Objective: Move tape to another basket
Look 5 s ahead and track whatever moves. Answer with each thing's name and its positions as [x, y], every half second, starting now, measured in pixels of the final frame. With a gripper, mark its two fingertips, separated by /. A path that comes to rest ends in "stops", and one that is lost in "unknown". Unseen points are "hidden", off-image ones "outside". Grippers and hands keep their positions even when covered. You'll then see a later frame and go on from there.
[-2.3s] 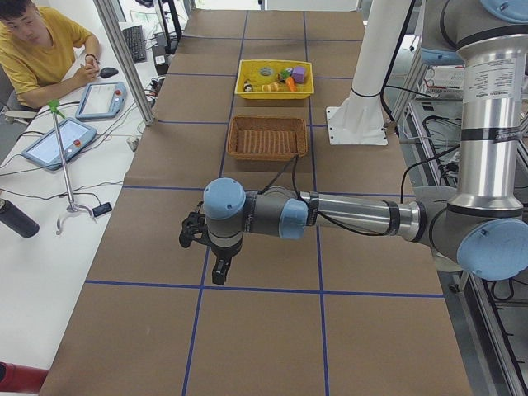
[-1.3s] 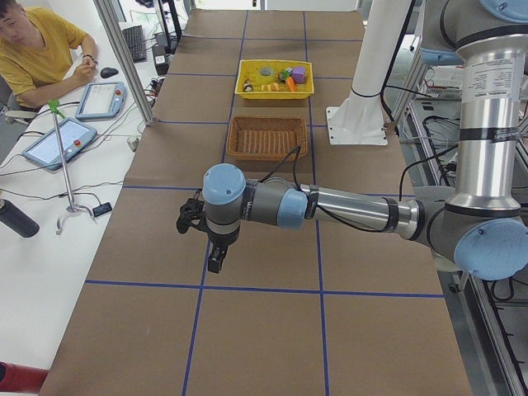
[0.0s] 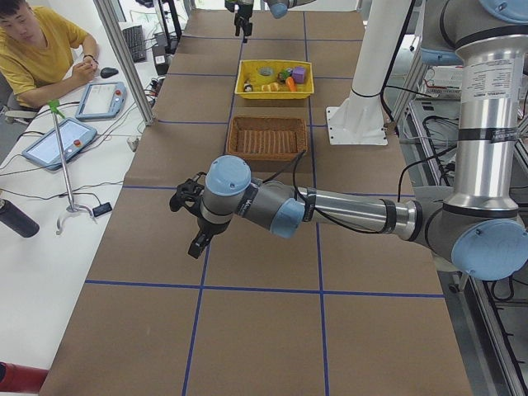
yellow tape roll: [266, 73] [266, 73] [266, 73] [266, 73] [258, 67] [249, 58] [232, 47] hidden hidden hidden hidden
robot's left gripper: [197, 253]/[214, 228] [196, 254]/[214, 229] [196, 253]/[214, 229] [196, 253]/[214, 229] [196, 253]/[214, 228] [191, 244]/[211, 221] [184, 206]/[204, 187] [194, 150]/[210, 130] [214, 109]/[227, 87] [234, 94]/[245, 73] [240, 90]/[250, 69]
robot's right gripper: [244, 48]/[237, 41] [254, 69]/[247, 61] [262, 75]/[255, 67] [262, 76]/[258, 73] [252, 65]/[250, 63] [237, 46]/[235, 44] [229, 46]/[228, 44] [230, 59]/[229, 58] [237, 73]/[236, 72] [248, 82]/[246, 81] [251, 84]/[249, 83]

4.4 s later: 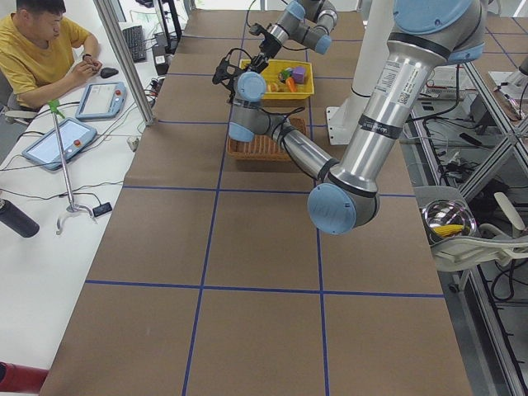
yellow tape roll: hidden hidden hidden hidden hidden hidden hidden [264, 112] [263, 118] [261, 124] [261, 130]
robot's left gripper: [231, 95]/[242, 75] [239, 90]/[249, 69] [244, 91]/[254, 71] [249, 87]/[255, 76] [250, 89]/[256, 77] [255, 96]/[257, 83] [263, 106]/[263, 93] [265, 117]/[265, 105] [262, 124]/[262, 112] [259, 128]/[259, 116] [258, 133]/[260, 121]
robot's right gripper: [246, 80]/[244, 79] [251, 84]/[249, 83] [251, 83]/[249, 82] [253, 80]/[249, 79] [249, 71]/[243, 68] [228, 54]/[227, 48] [227, 33]/[225, 25] [244, 17]/[239, 9] [258, 11]/[255, 4] stops

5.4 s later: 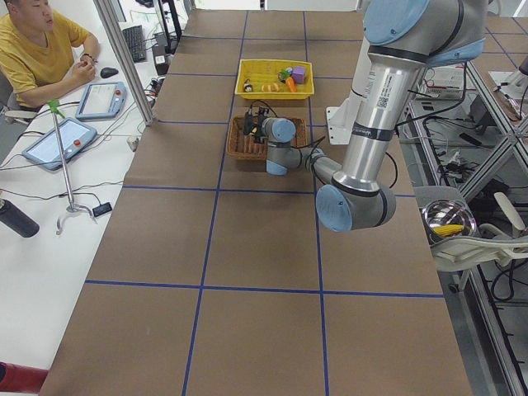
robot's left gripper: [255, 134]/[257, 116] [238, 138]/[243, 118] [209, 160]/[218, 140] [181, 202]/[195, 183] [179, 249]/[196, 228] [193, 275]/[205, 248] [202, 285]/[212, 256] [206, 288]/[215, 259] [206, 288]/[216, 260] [209, 291]/[218, 262] [213, 295]/[221, 266]

